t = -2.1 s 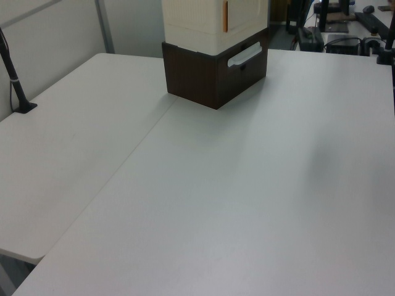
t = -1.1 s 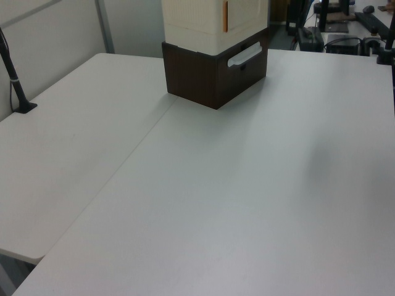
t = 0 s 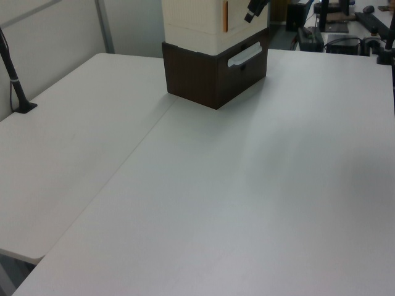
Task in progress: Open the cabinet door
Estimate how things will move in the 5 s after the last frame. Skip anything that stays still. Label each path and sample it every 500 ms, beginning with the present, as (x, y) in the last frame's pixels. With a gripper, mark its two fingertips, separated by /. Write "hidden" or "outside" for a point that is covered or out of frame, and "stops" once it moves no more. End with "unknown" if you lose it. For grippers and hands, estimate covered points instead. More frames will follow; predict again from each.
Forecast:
cream cabinet door with orange handle: (244, 15) (244, 15) (244, 15) (244, 15) (244, 15) (244, 15) (244, 15) (244, 15) (247, 16) (253, 17) (266, 18)
gripper: (255, 13)/(247, 19) (235, 9)/(225, 12) (233, 4)/(222, 6) outside outside/(222, 1) (229, 1)/(222, 4) (225, 3)/(223, 4) (227, 3)/(224, 5) (234, 5)/(232, 6) (250, 7)/(246, 9) (285, 5)/(276, 13)

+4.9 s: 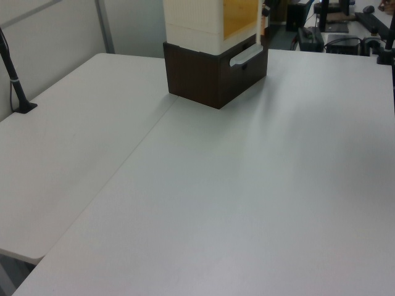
cream cabinet door with orange handle: (261, 19) (278, 17) (287, 15) (277, 17) (269, 19) (266, 20) (267, 19) (269, 19) (274, 16) (289, 14) (293, 13)
gripper: (275, 7)/(267, 13) outside/(302, 9) outside/(319, 1) outside/(301, 5) outside/(304, 3) outside/(293, 4) (284, 2)/(269, 6) (285, 2)/(269, 5) (292, 0)/(276, 3) outside outside

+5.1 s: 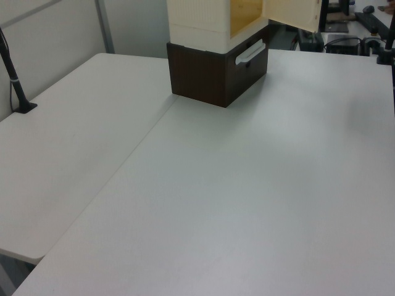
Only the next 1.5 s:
gripper: outside outside outside/(303, 3) (300, 22)/(291, 28)

